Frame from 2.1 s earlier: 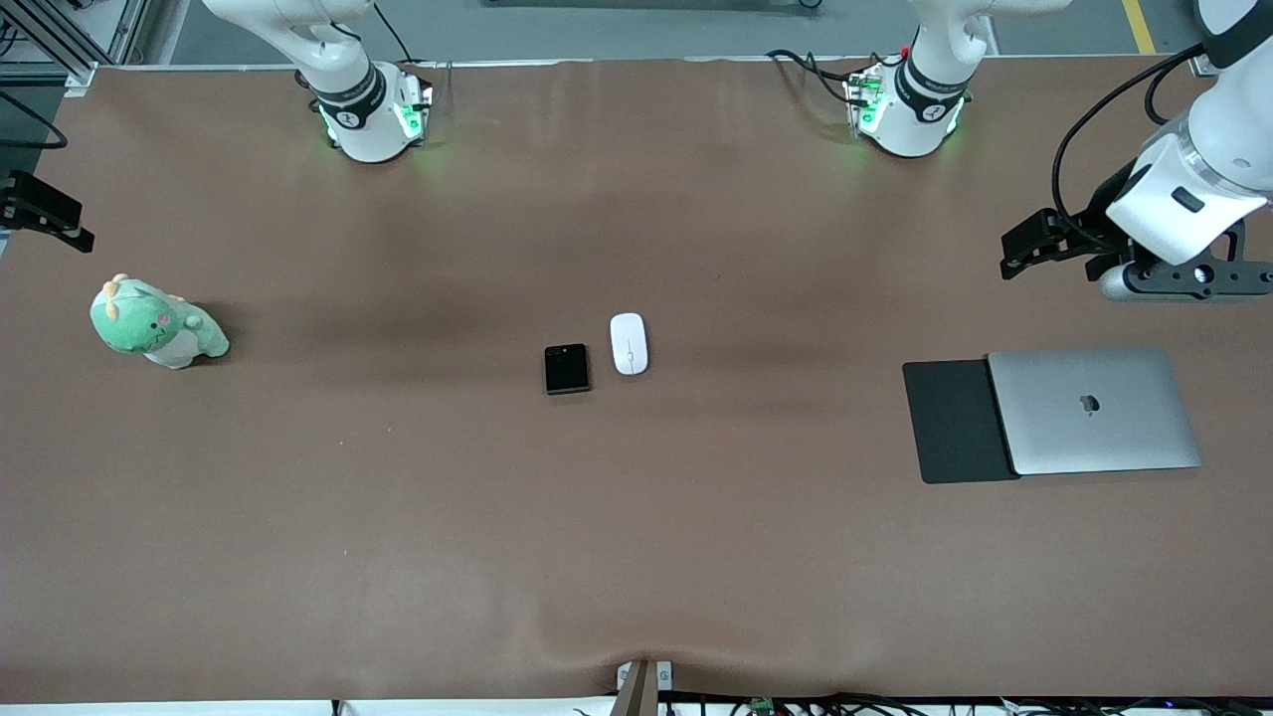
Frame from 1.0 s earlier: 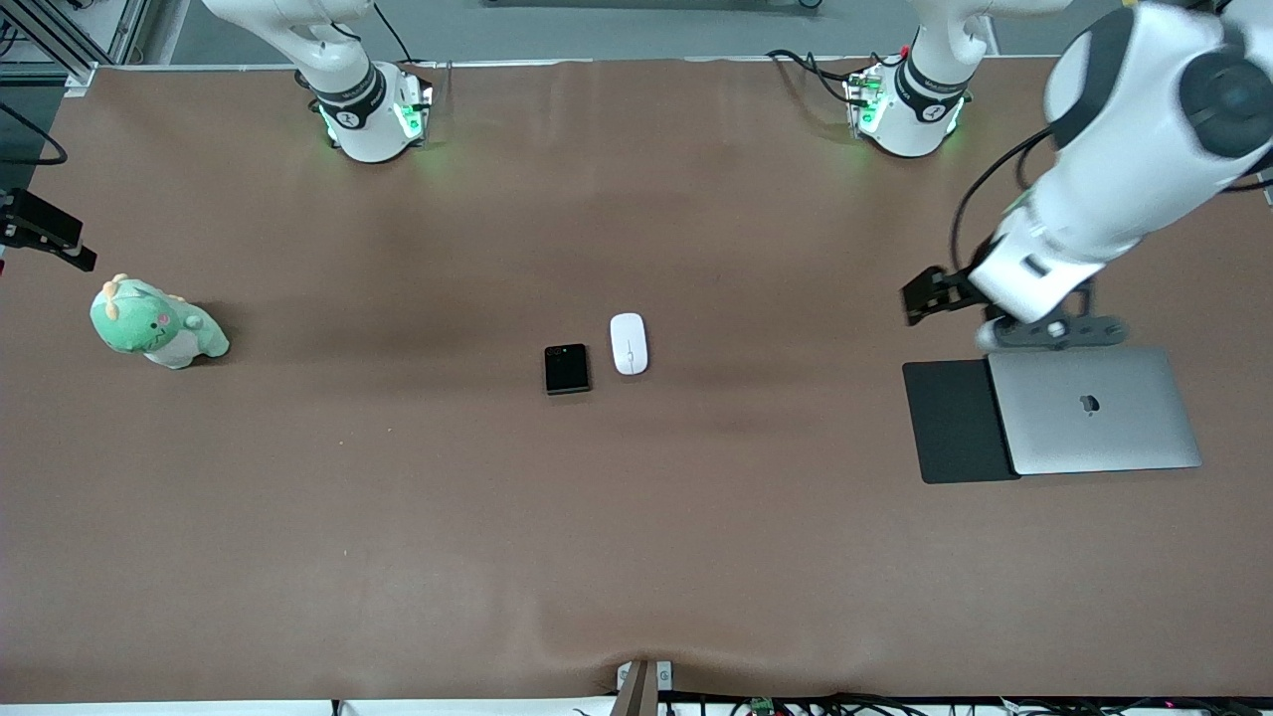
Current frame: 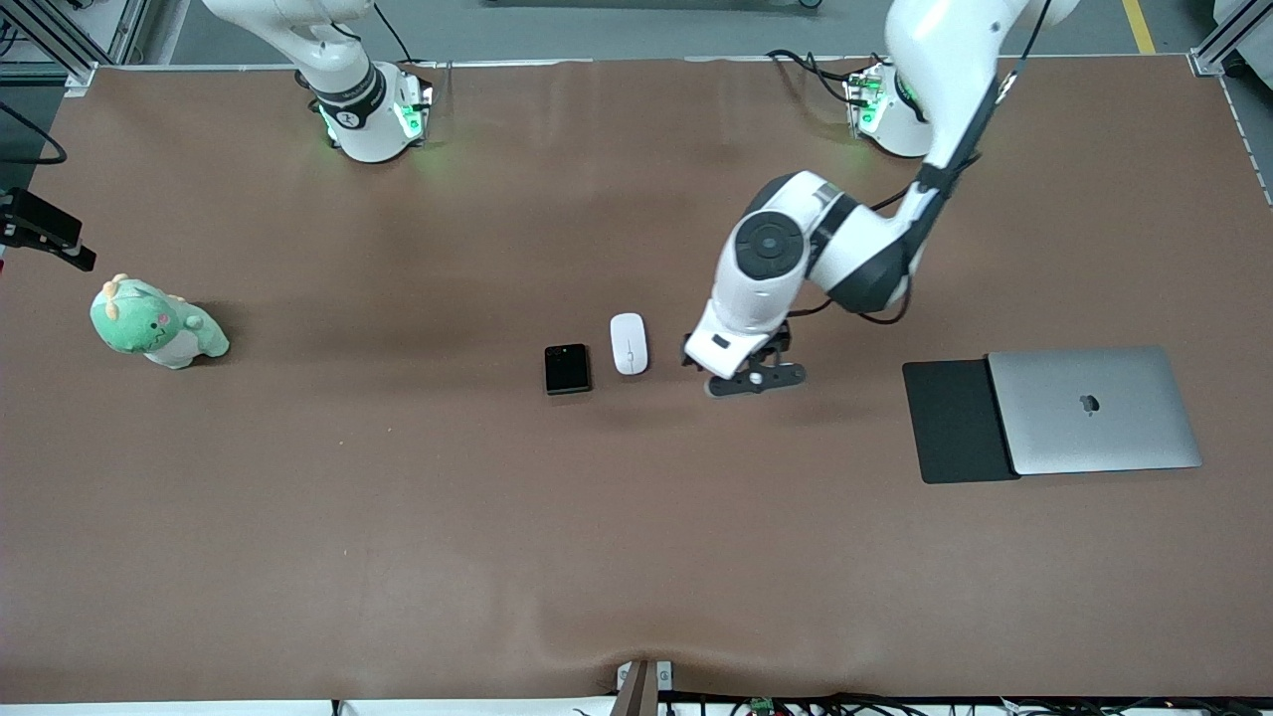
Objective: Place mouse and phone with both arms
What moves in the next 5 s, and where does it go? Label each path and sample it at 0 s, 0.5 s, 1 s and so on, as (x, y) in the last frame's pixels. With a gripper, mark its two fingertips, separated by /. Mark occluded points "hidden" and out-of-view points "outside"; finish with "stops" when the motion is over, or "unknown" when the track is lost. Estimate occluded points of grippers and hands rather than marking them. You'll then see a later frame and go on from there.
white computer mouse: (629, 342) (629, 342) hidden hidden hidden hidden hidden hidden (866, 337) (932, 353) (955, 370)
robot's left gripper: (703, 365)/(760, 356) (656, 353)/(709, 343) (623, 345)/(674, 335) (609, 347)/(657, 337) (604, 346)/(651, 338) (615, 348)/(646, 342) (643, 348)/(676, 341) (752, 350)/(788, 342) (867, 352)/(905, 347) (935, 365)/(975, 364) (935, 384)/(973, 384)
robot's right gripper: (3, 271)/(89, 264) (3, 271)/(89, 264) (3, 271)/(89, 264) (3, 270)/(89, 264) (4, 270)/(90, 263) (3, 270)/(89, 263) (13, 272)/(99, 264) (190, 289)/(266, 281) (403, 328)/(471, 317) (525, 376)/(580, 367) (549, 368)/(600, 361)

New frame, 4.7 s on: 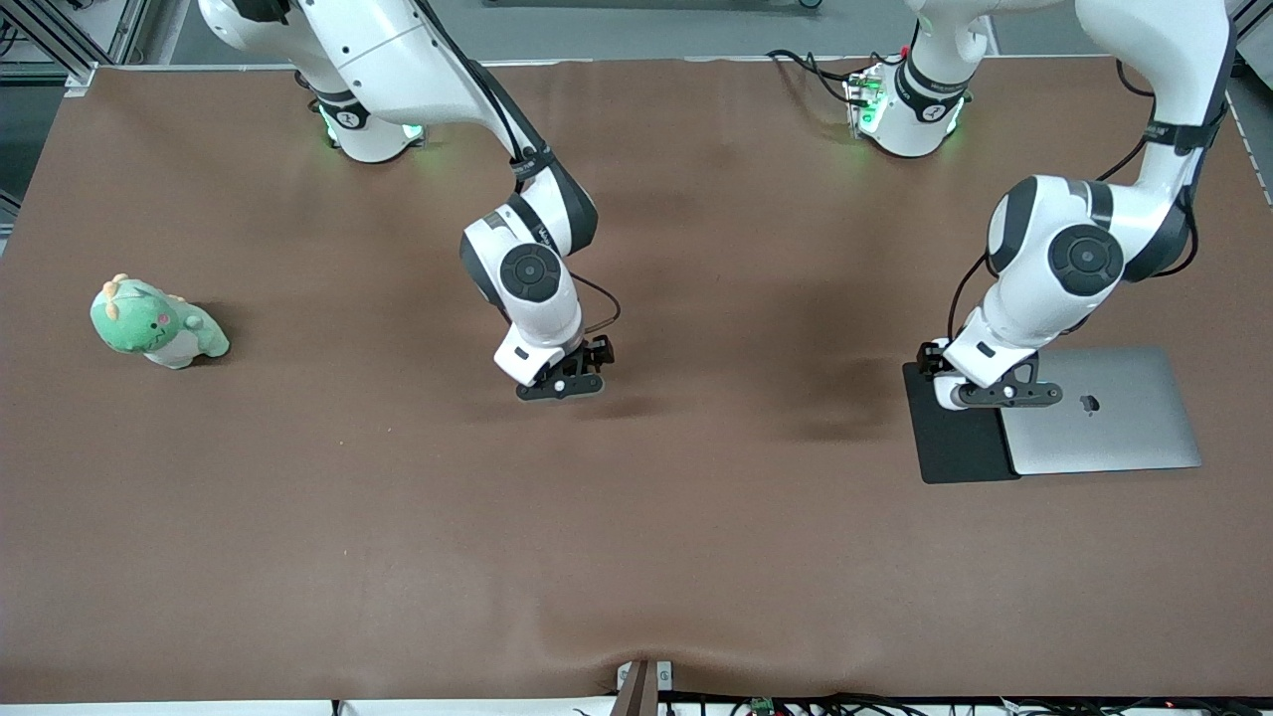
white computer mouse: (943, 362) (967, 378) (966, 395) (962, 407) (965, 418) stops
small black phone: (567, 368) (567, 368) (567, 368) (567, 368) (567, 368) (567, 368) (566, 368) (551, 366) (445, 373) (287, 379) (215, 372)
robot's left gripper: (931, 375)/(969, 375) (954, 389)/(991, 391) (945, 410)/(980, 411) (935, 419)/(969, 420) (940, 417)/(987, 419) (943, 422)/(997, 426) (977, 395)/(1041, 401) (964, 327)/(1034, 333) (983, 272)/(1060, 280) (980, 245)/(1060, 256) (989, 242)/(1070, 253)
robot's right gripper: (544, 373)/(596, 367) (554, 366)/(604, 359) (546, 371)/(595, 364) (546, 371)/(595, 362) (543, 369)/(592, 361) (541, 368)/(591, 361) (544, 370)/(592, 363) (527, 374)/(569, 371) (421, 371)/(471, 371) (260, 372)/(312, 372) (170, 365)/(215, 365)

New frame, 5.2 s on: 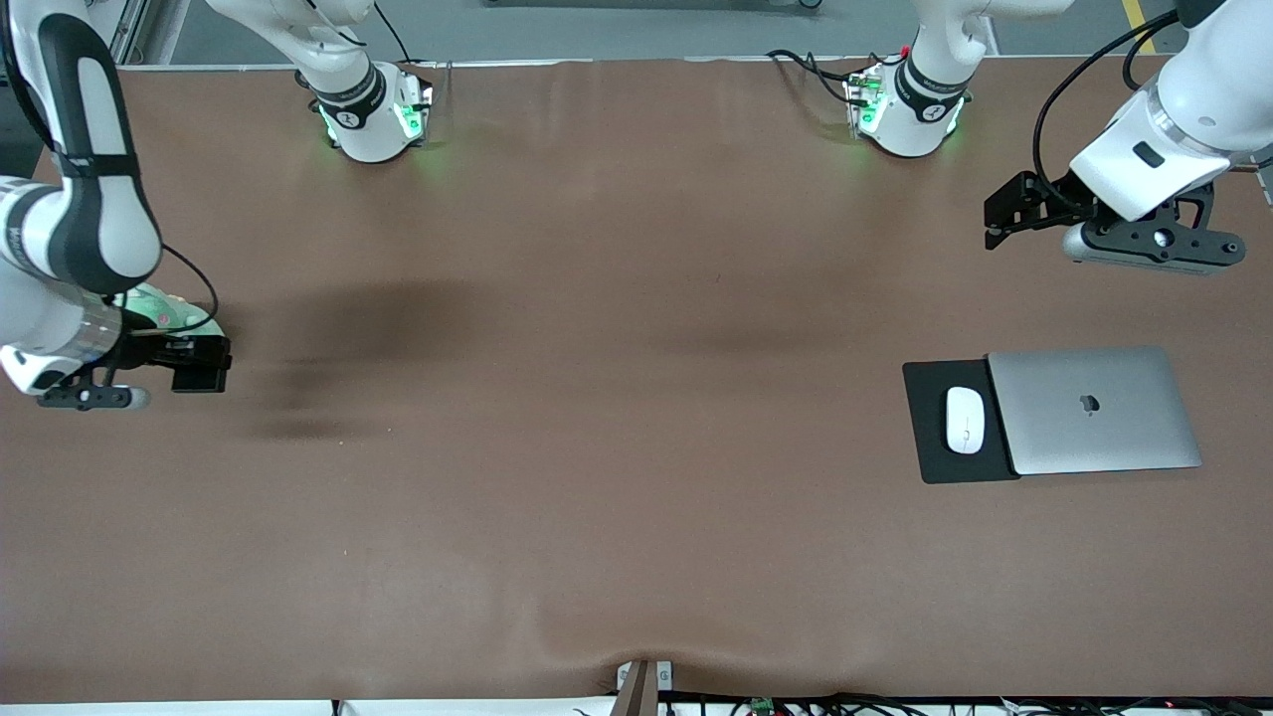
small black phone: (199, 368) (233, 360) (257, 356) (265, 348) (269, 346) (278, 343) stops
robot's left gripper: (990, 244)/(1071, 255) (997, 264)/(1079, 275) (1002, 268)/(1084, 277) (998, 267)/(1079, 276) (993, 265)/(1074, 274) stops
robot's right gripper: (183, 363)/(227, 363) (215, 356)/(256, 355) (239, 354)/(279, 353) (246, 346)/(286, 345) (250, 342)/(289, 343) (261, 339)/(300, 341) (258, 340)/(305, 341) (209, 344)/(261, 342) (98, 330)/(164, 326) outside/(65, 299) outside/(4, 241)

